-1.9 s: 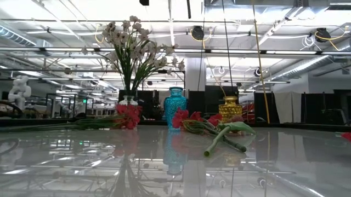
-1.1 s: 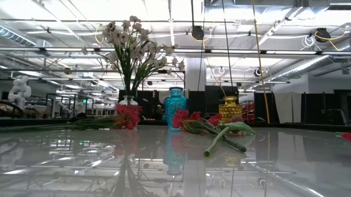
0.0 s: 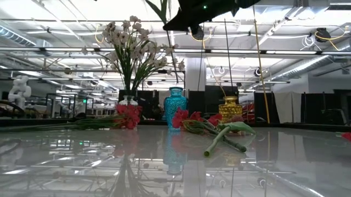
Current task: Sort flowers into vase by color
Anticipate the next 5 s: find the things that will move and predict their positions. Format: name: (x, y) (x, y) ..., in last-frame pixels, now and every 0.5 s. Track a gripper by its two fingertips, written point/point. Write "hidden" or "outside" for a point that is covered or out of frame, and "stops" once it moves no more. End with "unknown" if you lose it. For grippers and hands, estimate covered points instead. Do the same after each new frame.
dark red tulip: (167, 28) (166, 32) (165, 39) (164, 46) (165, 59) (166, 67) stops
robot's left gripper: outside outside outside outside outside outside outside (111, 24)/outside (142, 77)/(144, 64) (152, 94)/(158, 84) (145, 91)/(148, 77)
robot's right gripper: (164, 27)/(164, 27) (163, 32)/(163, 32) (161, 39)/(161, 39) (163, 44)/(163, 45) (163, 45)/(165, 46) (187, 26)/(189, 30) outside/(235, 8) (242, 20)/(242, 34) (236, 97)/(243, 105) (228, 116)/(238, 121) (227, 127)/(236, 131)

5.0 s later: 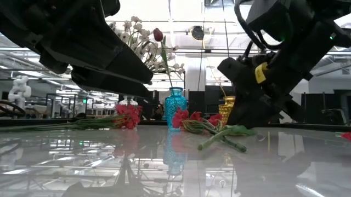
dark red tulip: (228, 132) (254, 132) (260, 99) (256, 27) (249, 13) (241, 12) (236, 13) (234, 15) (226, 19) (207, 24) (188, 26)
red flower bunch: (203, 127) (196, 128) stops
robot's left gripper: (145, 91)/(148, 77) (145, 91)/(147, 78) (147, 86)/(151, 74) (191, 6)/outside (207, 7)/outside outside outside outside outside (203, 12)/(204, 11) (190, 23)/(190, 22)
robot's right gripper: (227, 127)/(236, 131) (230, 129)/(231, 129) (221, 83)/(221, 83) outside outside outside outside outside outside outside outside

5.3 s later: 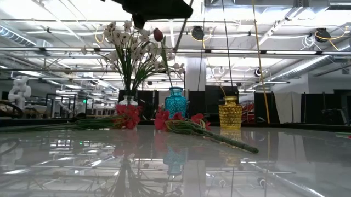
dark red tulip: (184, 25) (170, 20) (160, 16) (163, 15) (164, 14) (163, 15) (165, 15) (173, 21) (183, 32) (180, 32) (181, 34)
robot's left gripper: (187, 15)/(188, 14) outside outside outside outside outside outside (136, 14)/(134, 4) (126, 10)/outside stops
robot's right gripper: outside outside outside outside outside outside outside outside outside (177, 18)/(177, 18) (175, 22)/(175, 23)

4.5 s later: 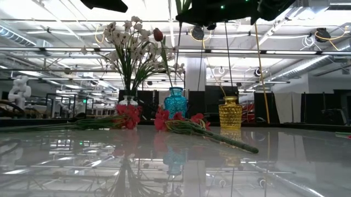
dark red tulip: (180, 32) (181, 34) (182, 37) (184, 43) (187, 49) (185, 57) (181, 64) (179, 69) stops
robot's left gripper: (126, 10)/outside (125, 10)/outside (125, 10)/outside (126, 11)/outside (126, 11)/outside (126, 10)/outside (126, 10)/outside (126, 10)/outside (126, 10)/outside (125, 9)/outside (129, 2)/outside
robot's right gripper: (177, 18)/(177, 18) (175, 22)/(175, 23) (180, 30)/(180, 30) (185, 38)/(185, 38) (186, 44)/(186, 44) (183, 50)/(184, 50) (176, 60)/(176, 61) (175, 63)/(178, 66) (175, 60)/(182, 67) (187, 54)/(196, 61) (231, 28)/(236, 40)

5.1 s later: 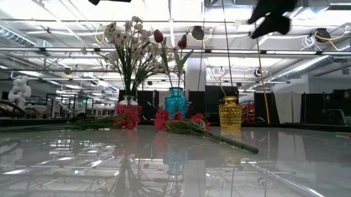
dark red tulip: (343, 135) (343, 135) (343, 135) (343, 135) (343, 135) (343, 135) hidden hidden (295, 19) (207, 11) (193, 22)
robot's right gripper: (246, 25)/(250, 38) outside outside outside outside outside outside outside outside outside outside

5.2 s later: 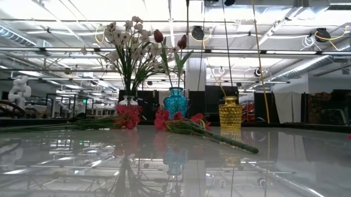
dark red tulip: (188, 26) (187, 33) (186, 34) (186, 38) (184, 41) (183, 37) (182, 37) (182, 41) (188, 48) (192, 53) (194, 53)
robot's right gripper: outside (193, 8)/(193, 8) (191, 18)/(191, 18) (190, 25)/(190, 25) (186, 35)/(186, 35) (185, 25)/(185, 25) (184, 27)/(184, 27) (184, 34)/(184, 34) (183, 39)/(185, 40) (199, 43)/(208, 50) (210, 15)/(215, 24)

